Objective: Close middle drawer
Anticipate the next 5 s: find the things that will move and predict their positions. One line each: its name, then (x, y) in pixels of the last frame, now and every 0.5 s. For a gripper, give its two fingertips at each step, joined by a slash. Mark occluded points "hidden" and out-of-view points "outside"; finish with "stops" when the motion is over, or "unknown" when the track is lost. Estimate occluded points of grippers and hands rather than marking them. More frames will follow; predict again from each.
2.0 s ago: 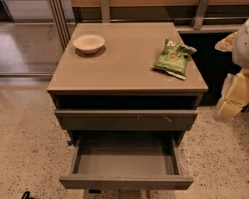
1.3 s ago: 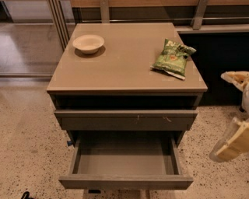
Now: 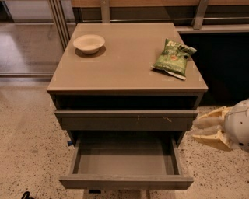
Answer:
robot gripper: (194, 123)/(193, 136) (194, 131)/(193, 141) (194, 139)/(193, 146) (192, 149)/(192, 153) (189, 160)/(189, 162) (187, 169)/(186, 171) (187, 171)/(186, 174) (186, 176)/(185, 179) (183, 190)/(182, 192) (179, 191)/(178, 193) (175, 186)/(174, 188)

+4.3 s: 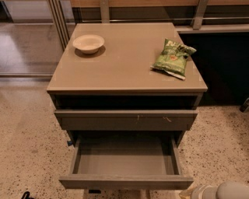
gray wooden drawer: (126, 162) (126, 161) (126, 159) (126, 156) (126, 154) (126, 151) (126, 149) (126, 144) (126, 140) (126, 138) (126, 138)
robot gripper: (180, 193)/(179, 195) (176, 187)/(175, 189) (173, 182)/(172, 184) (170, 178)/(169, 180) (169, 174)/(168, 176) (169, 170)/(168, 172) (169, 166)/(168, 167) (172, 157)/(171, 159) (172, 150)/(172, 152) (173, 147)/(172, 149) (174, 152)/(174, 154)

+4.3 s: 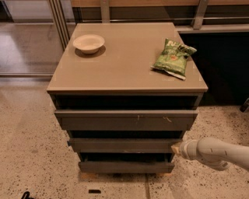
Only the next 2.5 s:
robot gripper: (172, 146)/(172, 147) (174, 151)/(173, 152) (176, 156)/(175, 157) (176, 159)/(175, 161) stops

